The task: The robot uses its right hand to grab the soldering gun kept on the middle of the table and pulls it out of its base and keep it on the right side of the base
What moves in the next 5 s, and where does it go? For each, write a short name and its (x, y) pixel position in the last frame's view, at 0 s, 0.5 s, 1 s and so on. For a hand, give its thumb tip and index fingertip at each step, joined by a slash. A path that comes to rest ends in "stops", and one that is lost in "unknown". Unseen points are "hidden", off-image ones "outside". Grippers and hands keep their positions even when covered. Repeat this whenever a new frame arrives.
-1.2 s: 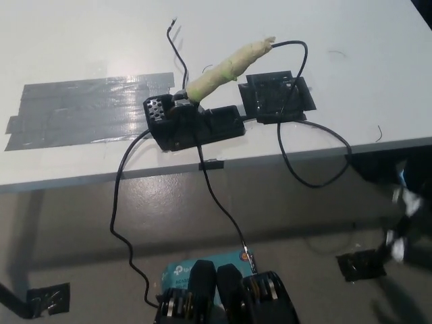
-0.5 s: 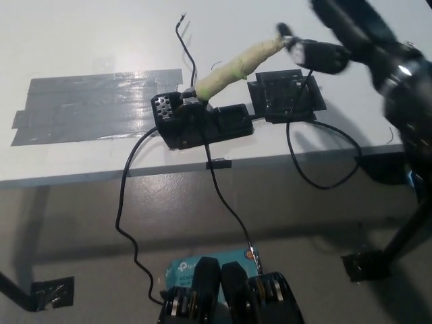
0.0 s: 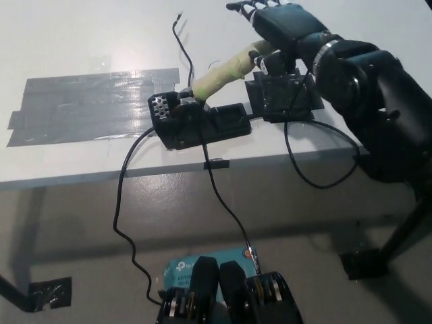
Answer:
soldering iron with yellow taped handle: (229, 69) (229, 69) (232, 66) (233, 67) (235, 72) (244, 72) (252, 70) hidden (317, 44) (316, 109) (312, 116)
right hand: (252, 54)/(227, 6) (234, 95)/(201, 54) (236, 95)/(202, 61) (242, 84)/(213, 61) (244, 80)/(223, 73) (254, 79)/(233, 73) (265, 77)/(242, 70) outside (326, 55)/(321, 42) (317, 121)/(313, 100) (318, 134)/(305, 93)

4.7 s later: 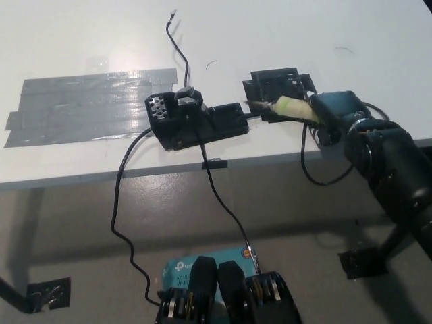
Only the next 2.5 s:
soldering iron with yellow taped handle: (313, 113) (311, 117) (315, 119) (316, 119) (300, 119) (313, 120)
right hand: (313, 125)/(308, 101) (321, 140)/(303, 88) (327, 114)/(310, 46) (383, 177)/(377, 104) (408, 292)/(417, 250) (403, 277)/(409, 248)

